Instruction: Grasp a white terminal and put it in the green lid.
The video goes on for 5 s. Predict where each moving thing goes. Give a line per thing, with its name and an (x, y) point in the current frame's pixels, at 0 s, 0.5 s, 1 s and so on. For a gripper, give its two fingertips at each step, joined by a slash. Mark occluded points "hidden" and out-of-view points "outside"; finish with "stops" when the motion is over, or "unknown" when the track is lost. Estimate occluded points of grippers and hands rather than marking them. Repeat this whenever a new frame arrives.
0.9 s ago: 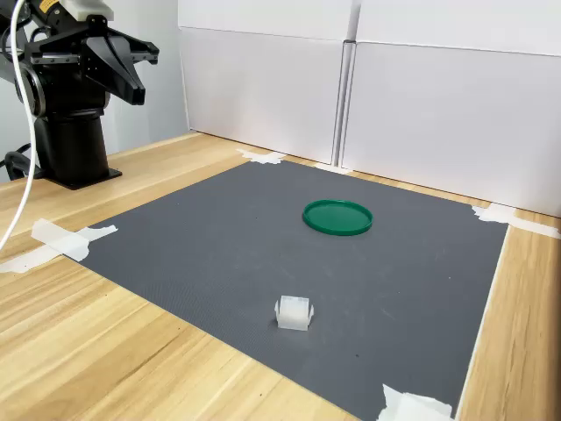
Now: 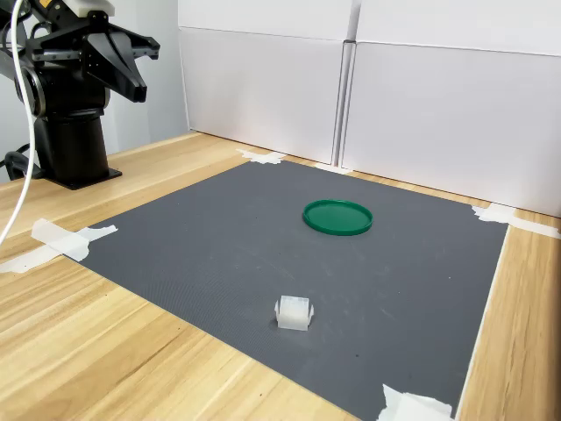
white plastic terminal: (294, 313) (294, 313) (294, 313) (294, 313) (294, 313) (294, 313) (294, 313) (294, 313) (294, 313) (294, 313) (311, 272)
black robot gripper: (139, 95)/(144, 94) (158, 96)/(164, 96) (203, 102)/(209, 100) (251, 97)/(256, 96) (259, 124)/(265, 120) (268, 150)/(273, 144) (277, 183)/(282, 174) (286, 246)/(289, 227) (294, 308)/(297, 280) (294, 334)/(297, 310) (309, 288)/(312, 274)

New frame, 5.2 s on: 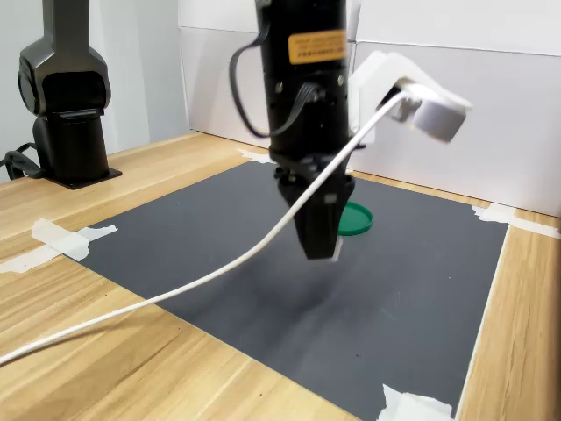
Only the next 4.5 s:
white plastic terminal: (323, 245) (358, 152) (351, 168) (344, 184) (339, 199) (337, 207) stops
black robot gripper: (320, 257)/(324, 246) (357, 159)/(362, 153) (350, 175)/(355, 168) (344, 191)/(348, 183) (342, 203)/(341, 194) (365, 174)/(346, 166) (404, 58)/(394, 56) outside (151, 24)/(156, 24) (121, 94)/(126, 93)

